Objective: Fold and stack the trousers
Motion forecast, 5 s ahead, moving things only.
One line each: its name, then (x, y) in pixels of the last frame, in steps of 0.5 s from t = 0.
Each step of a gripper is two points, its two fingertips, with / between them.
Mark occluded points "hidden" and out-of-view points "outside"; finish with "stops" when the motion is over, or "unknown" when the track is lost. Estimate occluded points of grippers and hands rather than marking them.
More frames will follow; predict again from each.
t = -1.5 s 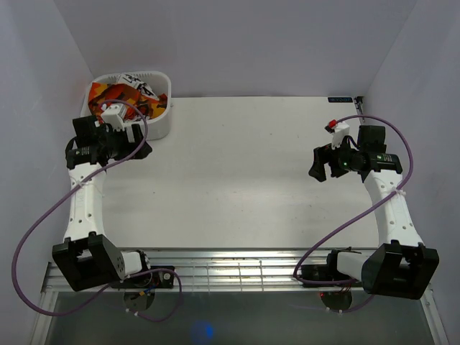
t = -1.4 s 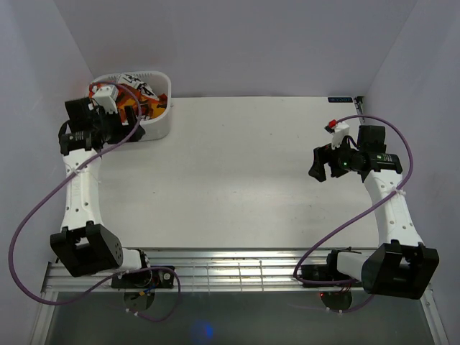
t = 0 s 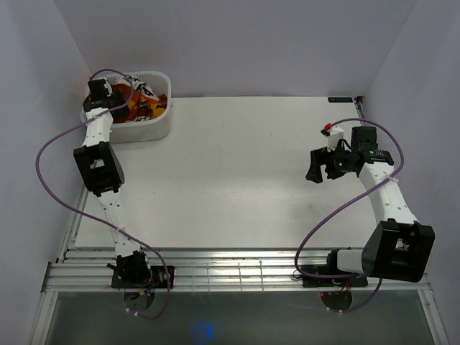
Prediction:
orange camouflage trousers: (128, 104) (123, 81) (119, 58) (188, 76) (225, 130) (230, 148) (230, 148) (230, 148) (230, 148) (229, 146) (226, 145)
robot's left gripper: (114, 119)/(128, 113) (125, 103)/(125, 103) (108, 5)/(108, 5) outside (245, 95)/(253, 105) (162, 55)/(180, 54) (164, 108)/(176, 100) (163, 109)/(171, 99) (173, 103)/(175, 99) (172, 94)/(172, 94) (185, 75)/(185, 75)
robot's right gripper: (307, 177)/(325, 171) (308, 177)/(326, 170) (309, 171)/(328, 164) (309, 157)/(328, 147) (311, 155)/(331, 146) (305, 161)/(323, 154) (306, 162)/(324, 155) (307, 165)/(326, 158) stops

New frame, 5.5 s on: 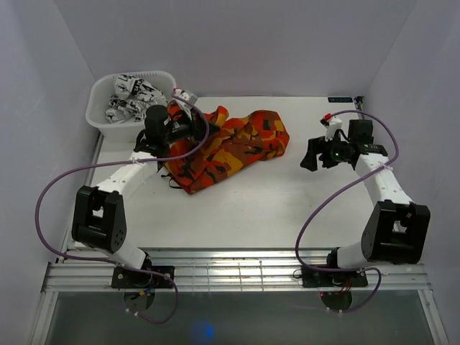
orange camouflage trousers: (225, 147) (224, 148) (227, 150) (237, 154) (246, 158) (246, 158) (246, 158) (244, 163) (233, 172) (229, 174) (228, 171)
robot's left gripper: (221, 128)/(221, 128) (215, 161)/(219, 164) (157, 132)/(168, 132) (155, 133)/(164, 129) (169, 127)/(183, 128) (177, 169)/(189, 166) (190, 175)/(195, 171) (183, 160)/(183, 160) (154, 173)/(154, 173) (148, 167)/(148, 167) (154, 159)/(154, 159)
robot's right gripper: (301, 164)/(318, 159) (280, 152)/(297, 149) (276, 147)/(285, 146) (304, 169)/(305, 169) (298, 170)/(314, 162) (241, 152)/(253, 140) (227, 159)/(237, 151) (234, 139)/(234, 139) (300, 119)/(300, 119) (315, 137)/(319, 136) (282, 118)/(299, 109)

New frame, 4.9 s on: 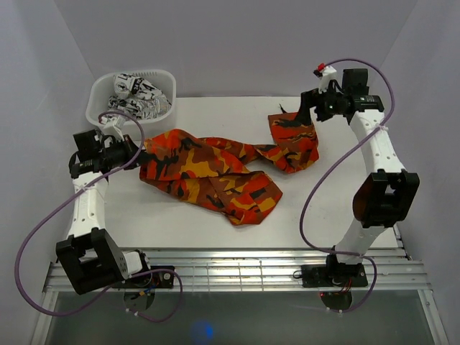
orange camouflage trousers: (226, 170) (236, 174) (236, 175) (236, 174) (237, 173) (233, 169) (227, 165) stops
robot's left gripper: (152, 156)/(152, 156) (175, 166)/(175, 166) (176, 163)/(176, 163) (168, 164)/(172, 154) (149, 166)/(164, 164) (167, 177)/(169, 177) (131, 162)/(131, 162) (122, 175)/(129, 177) (131, 154)/(141, 165) (144, 164)/(149, 173) (147, 169)/(147, 169)
robot's right gripper: (294, 119)/(312, 112) (204, 169)/(212, 149) (182, 185)/(189, 163) (196, 160)/(196, 160) (262, 117)/(262, 117) (353, 141)/(353, 141) (376, 160)/(376, 160) (375, 189)/(385, 184) (349, 175)/(366, 161) (324, 199)/(334, 185) (330, 195)/(330, 195)

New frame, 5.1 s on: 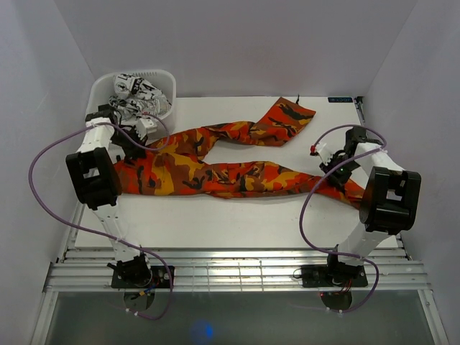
orange camouflage trousers: (227, 160) (225, 150) (220, 165) (224, 166) (225, 168) (226, 169) (226, 169) (225, 166) (220, 153) (226, 170) (229, 175)
robot's left gripper: (146, 157)/(146, 157) (127, 146)/(127, 146) (144, 208)/(144, 208) (125, 194)/(125, 194) (123, 195)/(123, 195) (122, 194)/(122, 194) (122, 194)/(122, 194) (122, 193)/(122, 193) (120, 177)/(120, 177) (115, 192)/(115, 193) (99, 165)/(112, 175)
robot's right gripper: (331, 185)/(332, 185) (347, 160)/(349, 156) (356, 184)/(369, 163) (358, 170)/(369, 152) (347, 204)/(353, 189) (353, 218)/(359, 198) (360, 218)/(367, 200) (366, 206)/(367, 206) (380, 170)/(380, 170) (400, 200)/(413, 179) (384, 190)/(397, 169)

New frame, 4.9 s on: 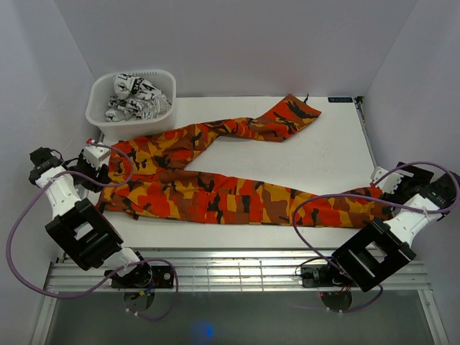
orange camouflage trousers: (229, 175) (229, 175) (228, 178) (227, 180) (226, 180) (227, 181) (229, 186) (231, 189) stops
robot's left gripper: (101, 170)/(111, 180) (122, 188)/(131, 193) (109, 203)/(110, 203) (101, 190)/(111, 196) (117, 174)/(128, 180) (117, 174)/(128, 178) (120, 187)/(122, 188) (119, 193)/(120, 193) (120, 178)/(127, 181) (209, 153)/(212, 164) (255, 159)/(256, 168)
robot's right gripper: (398, 192)/(411, 170) (358, 196)/(367, 182) (363, 204)/(365, 201) (350, 174)/(362, 158) (287, 140)/(296, 123) (283, 132)/(283, 132) (324, 123)/(324, 123) (323, 145)/(324, 145) (330, 155)/(339, 143) (343, 155)/(352, 143) (338, 160)/(343, 153)

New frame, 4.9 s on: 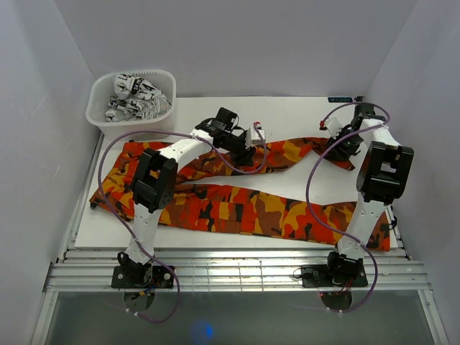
robot's left gripper: (253, 156)/(253, 166) (263, 166)/(263, 174) (262, 168)/(263, 177) (261, 174)/(261, 174) (238, 140)/(238, 140) (242, 137)/(242, 137) (216, 118)/(227, 125) (140, 134)/(152, 137) (116, 176)/(125, 176) (102, 188)/(111, 187) (122, 161)/(134, 164)
robot's right gripper: (338, 160)/(344, 153) (339, 160)/(340, 159) (340, 159)/(340, 159) (342, 160)/(342, 160) (361, 150)/(361, 150) (365, 153)/(365, 152) (354, 153)/(363, 135) (311, 148)/(319, 139) (320, 168)/(326, 162) (347, 177)/(357, 167) (350, 207)/(357, 197)

